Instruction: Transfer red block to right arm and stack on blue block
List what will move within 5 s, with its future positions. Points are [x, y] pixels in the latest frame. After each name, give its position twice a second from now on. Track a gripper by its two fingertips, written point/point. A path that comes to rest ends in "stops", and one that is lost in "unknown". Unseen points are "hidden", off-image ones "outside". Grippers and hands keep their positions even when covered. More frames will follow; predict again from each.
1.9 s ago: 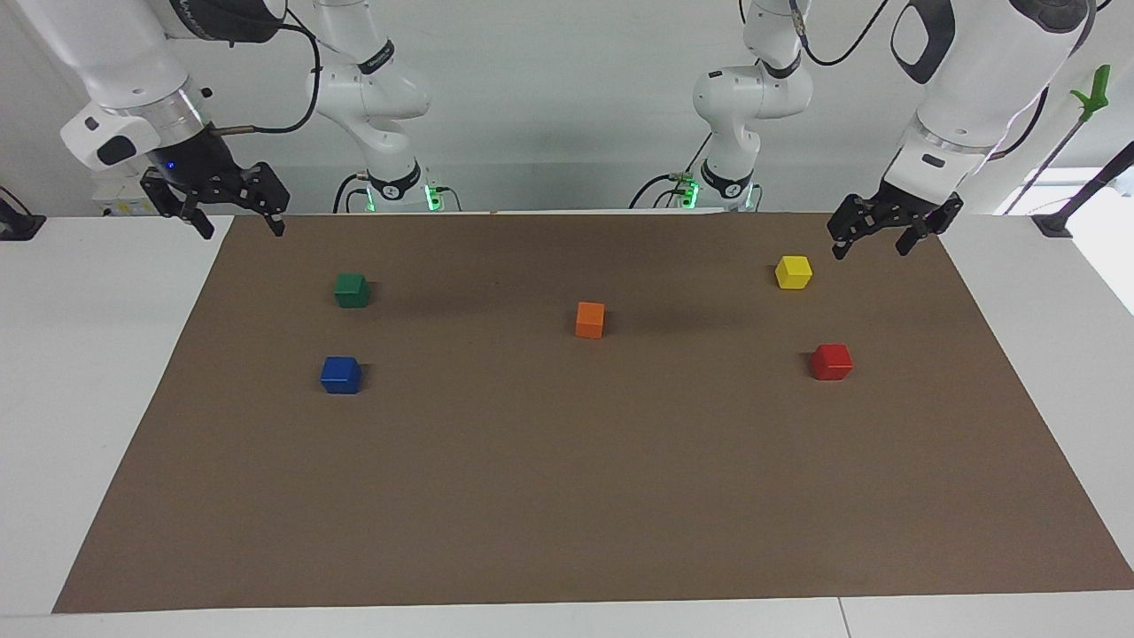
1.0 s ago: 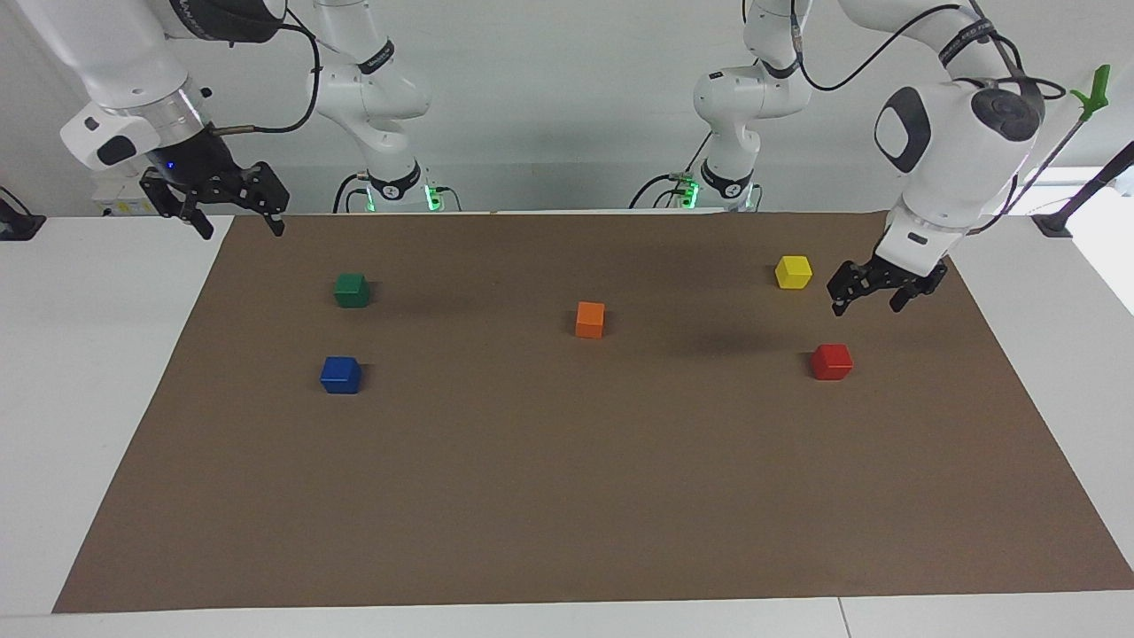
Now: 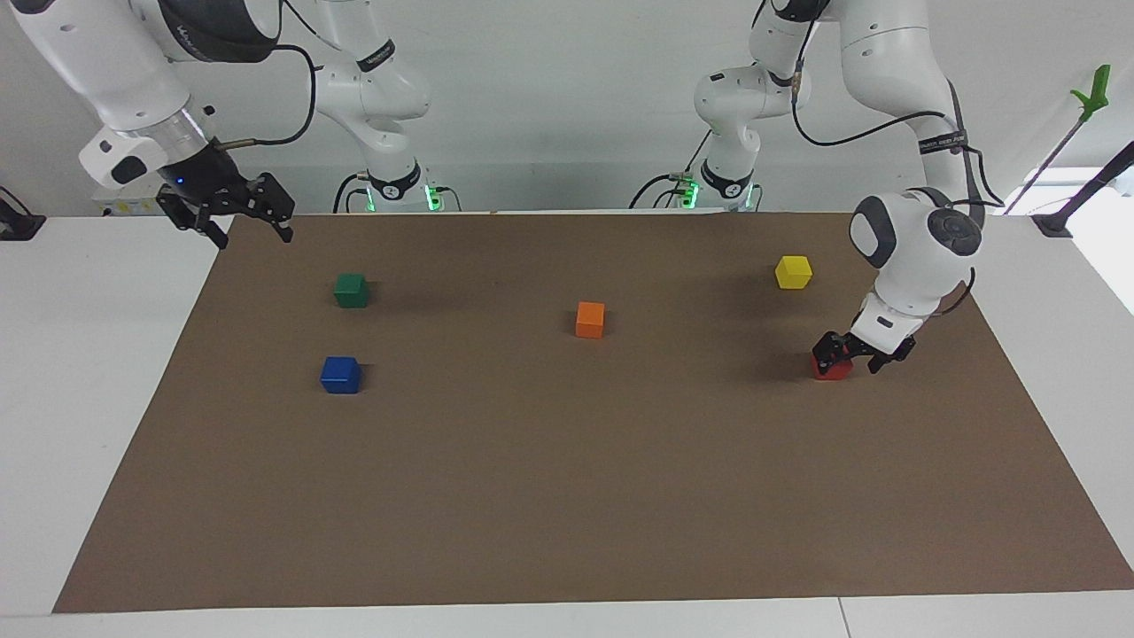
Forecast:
red block: [831, 362] [831, 346] [787, 280] [673, 201] [600, 180] [586, 184] [584, 185] stops
robot's left gripper: [821, 372]/[867, 370] [818, 367]/[844, 366] [780, 292]/[807, 283] [662, 207]/[681, 189] [593, 210]/[599, 187] [586, 210]/[590, 186] [585, 208]/[589, 185] [581, 210]/[586, 187] [572, 210]/[577, 188] [573, 211]/[577, 189] [581, 215]/[585, 192]
robot's right gripper: [249, 244]/[304, 234] [315, 262]/[350, 235] [366, 270]/[375, 230] [428, 235]/[411, 187] [495, 210]/[461, 164] [538, 193]/[496, 155] [568, 194]/[520, 165] [585, 200]/[536, 168] [593, 208]/[544, 176] [603, 209]/[552, 178] [603, 197]/[573, 178]

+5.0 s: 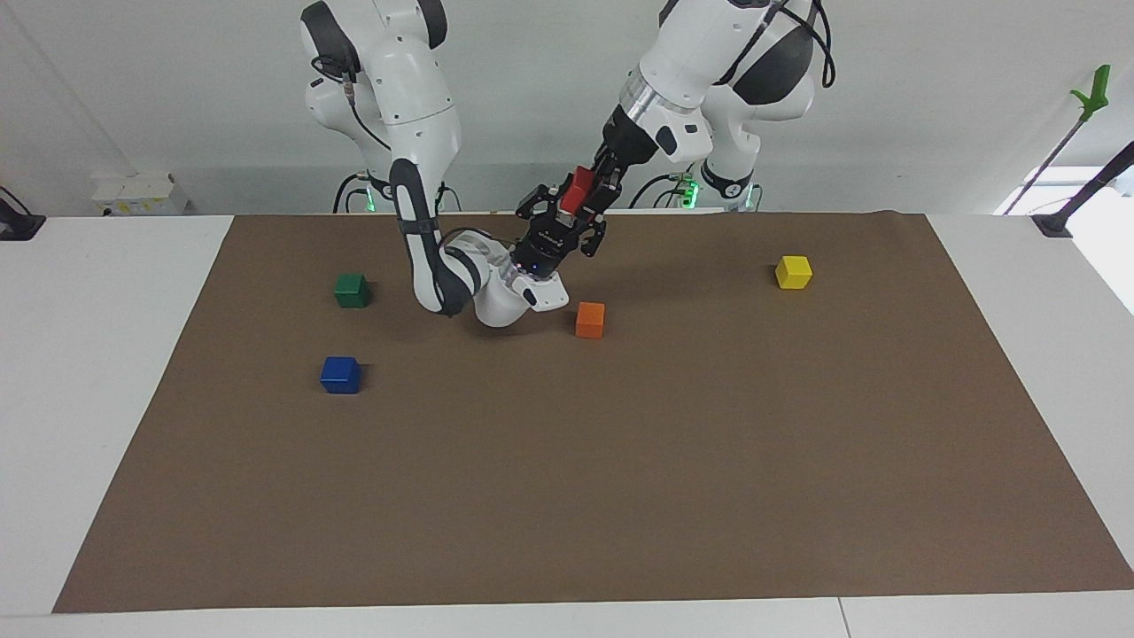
red block: [579, 191] [592, 197] [595, 197] [598, 172] [603, 146] [589, 90] [572, 72] [567, 116] [514, 175] [420, 230] [317, 253]
robot's left gripper: [581, 215]/[585, 192] [582, 217]/[588, 182] [675, 238]/[683, 200] [772, 263]/[804, 241] [813, 280]/[864, 264] [822, 307]/[873, 292] [816, 294]/[864, 278] [819, 278]/[870, 264] [837, 277]/[890, 261] [854, 275]/[906, 258] [867, 272]/[919, 253]
robot's right gripper: [603, 197]/[573, 178] [614, 202]/[585, 183] [615, 201]/[586, 181] [620, 178]/[590, 156] [630, 162]/[603, 134] [608, 92]/[585, 53] [593, 88]/[585, 45] [567, 150]/[576, 112] [514, 205]/[536, 176] [412, 248]/[443, 231] [307, 258]/[342, 252]

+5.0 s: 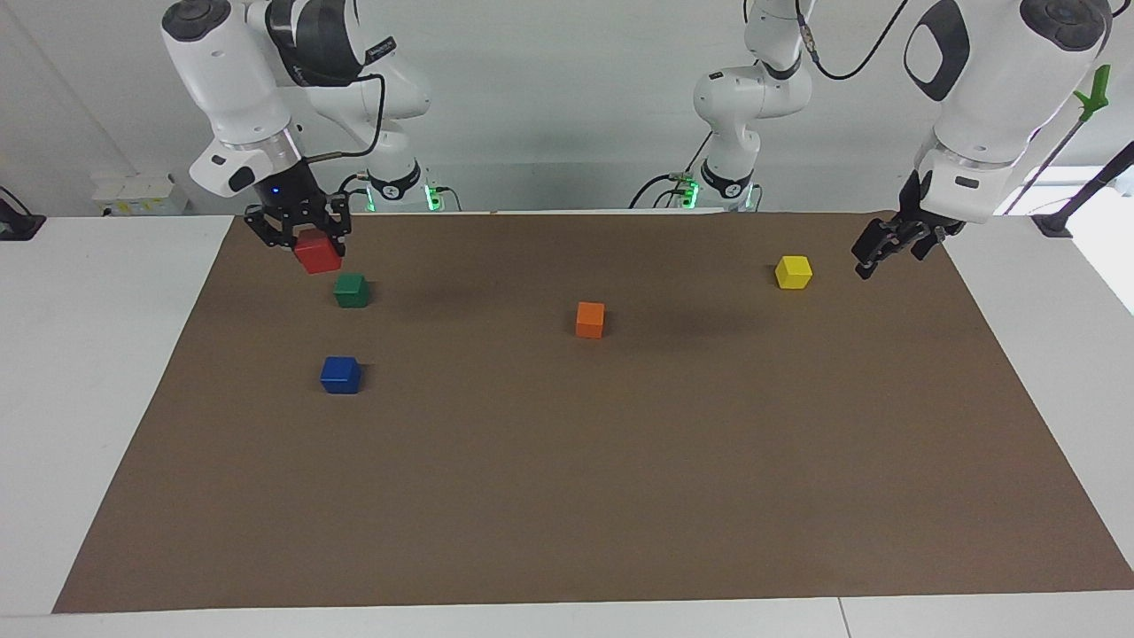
red block: [317, 252] [309, 294] [307, 329] [313, 355] [324, 365] stops
robot's right gripper: [309, 258]/[344, 251] [294, 302]/[327, 303] [293, 341]/[325, 341] [299, 358]/[332, 357] [310, 369]/[341, 367] [317, 370]/[348, 367] [315, 375]/[351, 372] [306, 374]/[358, 370] [275, 353]/[333, 345] [251, 305]/[314, 297] [232, 246]/[295, 240]

